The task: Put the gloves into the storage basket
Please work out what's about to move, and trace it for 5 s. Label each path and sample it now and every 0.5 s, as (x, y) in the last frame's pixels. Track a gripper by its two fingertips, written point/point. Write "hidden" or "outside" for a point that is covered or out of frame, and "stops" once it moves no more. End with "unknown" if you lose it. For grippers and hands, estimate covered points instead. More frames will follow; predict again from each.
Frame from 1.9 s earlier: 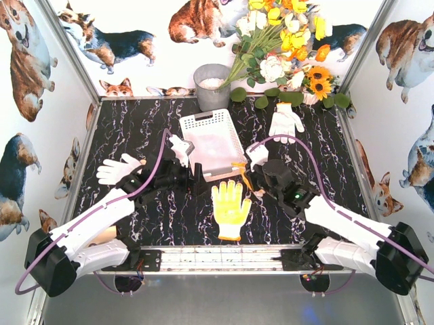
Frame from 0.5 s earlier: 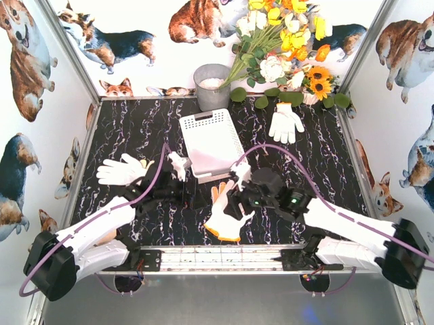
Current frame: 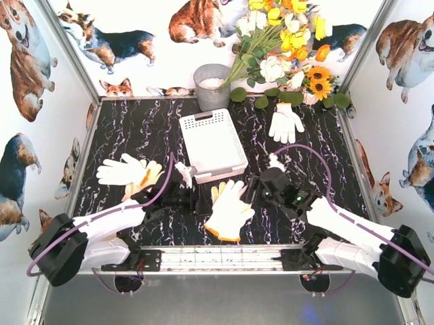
left gripper: (212, 213)/(205, 204) (217, 215)/(211, 207) (216, 217)/(211, 209) (216, 215)/(211, 207) (220, 212)/(214, 206) (223, 215)/(217, 209) (225, 219)/(218, 213) (227, 220)/(220, 214) (227, 217)/(220, 211) (221, 208)/(215, 203) (216, 201)/(210, 197)
right gripper: (240, 198)/(248, 204) (246, 194)/(253, 197) (241, 189)/(247, 192) (243, 190)/(248, 193) (242, 182)/(247, 186) (238, 179)/(243, 182) (235, 179)/(241, 182) (230, 178)/(237, 182) (228, 179)/(235, 183) (236, 188)/(244, 193) (243, 198)/(251, 203)

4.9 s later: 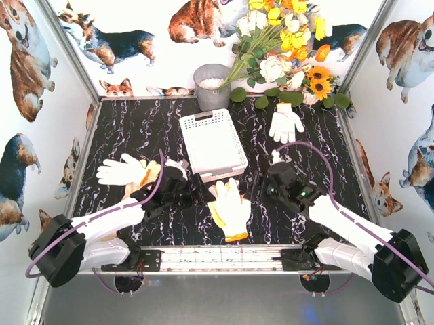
left gripper: (216, 200)/(210, 196) (217, 207)/(211, 202) (218, 213)/(211, 208) (220, 215)/(214, 209) (220, 211)/(213, 206) (219, 203)/(213, 199) (220, 202)/(214, 199) (219, 205)/(214, 201) (218, 205)/(212, 201) (213, 206)/(208, 202) (211, 210)/(207, 205)
right gripper: (243, 196)/(252, 202) (242, 209)/(249, 212) (239, 220)/(246, 222) (236, 223)/(243, 224) (241, 214)/(249, 217) (239, 198)/(246, 201) (231, 192)/(238, 194) (230, 190)/(236, 192) (227, 188)/(234, 190) (224, 188)/(231, 190) (221, 188)/(229, 191)

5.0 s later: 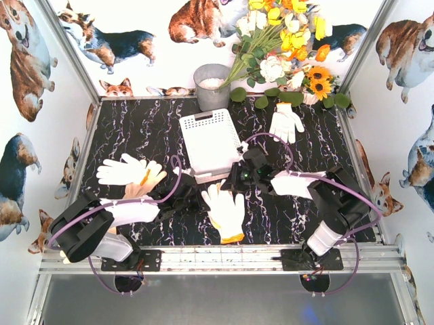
left gripper: (211, 210)/(207, 205) (213, 204)/(208, 199) (220, 198)/(214, 193) (222, 210)/(216, 204) (222, 214)/(216, 207) (221, 214)/(216, 207) (221, 214)/(216, 207) (220, 215)/(215, 208) (221, 215)/(215, 208) (222, 214)/(216, 207) (225, 218)/(219, 210)
right gripper: (220, 188)/(229, 191) (221, 188)/(229, 191) (222, 184)/(231, 186) (221, 193)/(229, 195) (219, 190)/(226, 193) (213, 190)/(221, 192) (214, 189)/(221, 192) (213, 189)/(220, 192) (212, 189)/(219, 192) (223, 190)/(229, 194) (230, 205)/(237, 209)

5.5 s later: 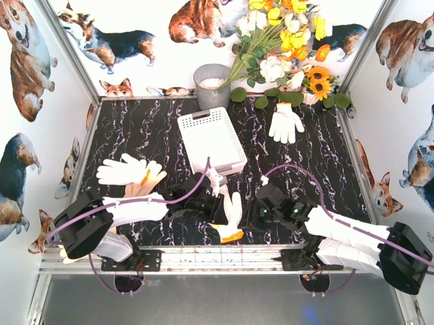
white glove with orange cuff: (227, 211) (226, 211) (224, 212) (222, 211) (220, 209) (219, 208) (220, 206) (219, 205) (219, 205) (219, 206) (218, 209)
left gripper: (229, 224)/(223, 215) (222, 230)/(218, 221) (219, 232)/(216, 224) (219, 233)/(215, 226) (220, 233)/(215, 227) (224, 225)/(218, 220) (225, 213)/(220, 210) (219, 202)/(216, 200) (217, 203)/(214, 202) (216, 205)/(213, 204) (218, 210)/(215, 208)
right gripper: (238, 227)/(245, 229) (237, 230)/(243, 232) (227, 232)/(235, 231) (227, 231)/(234, 231) (227, 231)/(233, 230) (224, 226)/(229, 226) (222, 224)/(227, 223) (220, 224)/(225, 223) (220, 220)/(225, 219) (221, 216)/(226, 216) (220, 215)/(224, 214)

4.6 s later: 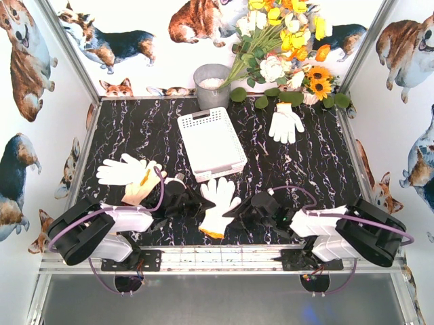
white glove with orange cuff: (219, 207) (218, 210) (217, 214) (218, 216) (220, 216) (218, 212) (218, 206) (219, 201) (220, 193) (222, 181) (220, 156)
yellow-palmed glove: (218, 208) (218, 211) (217, 215) (218, 216) (220, 216) (218, 213) (218, 206) (219, 201) (220, 194) (222, 182) (220, 157)
left gripper: (216, 205)/(213, 204) (218, 211)/(215, 209) (221, 220)/(217, 216) (223, 224)/(220, 221) (225, 223)/(221, 220) (223, 216)/(220, 213) (224, 208)/(220, 205) (224, 202)/(221, 200) (222, 195)/(219, 192) (221, 183)/(218, 180) (221, 158)/(217, 155)
right gripper: (222, 216)/(226, 215) (220, 214)/(224, 214) (220, 216)/(224, 216) (221, 216)/(225, 215) (220, 213)/(224, 213) (219, 209)/(223, 210) (220, 202)/(224, 203) (220, 194)/(223, 195) (219, 183)/(223, 184) (220, 170)/(224, 171) (219, 147)/(222, 149)

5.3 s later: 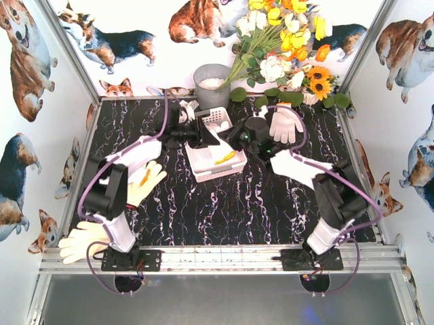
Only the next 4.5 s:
white glove with orange cuff: (220, 142) (214, 133) (213, 143) (207, 151) (201, 152) stops
yellow-palmed glove: (220, 144) (214, 135) (213, 144) (207, 152) (202, 153) stops
left gripper: (220, 144)/(217, 141) (214, 135)/(212, 132) (214, 145)/(211, 141) (212, 137)/(206, 127) (201, 135)/(195, 122) (182, 142)/(178, 130) (182, 143)/(178, 131) (182, 142)/(178, 131) (180, 142)/(176, 130) (167, 145)/(162, 133)
right gripper: (218, 134)/(221, 136) (211, 126)/(214, 129) (212, 137)/(215, 139) (209, 148)/(213, 150) (207, 151)/(213, 155) (207, 148)/(214, 155) (202, 145)/(211, 152) (201, 150)/(211, 158) (203, 150)/(211, 160) (205, 147)/(212, 158)

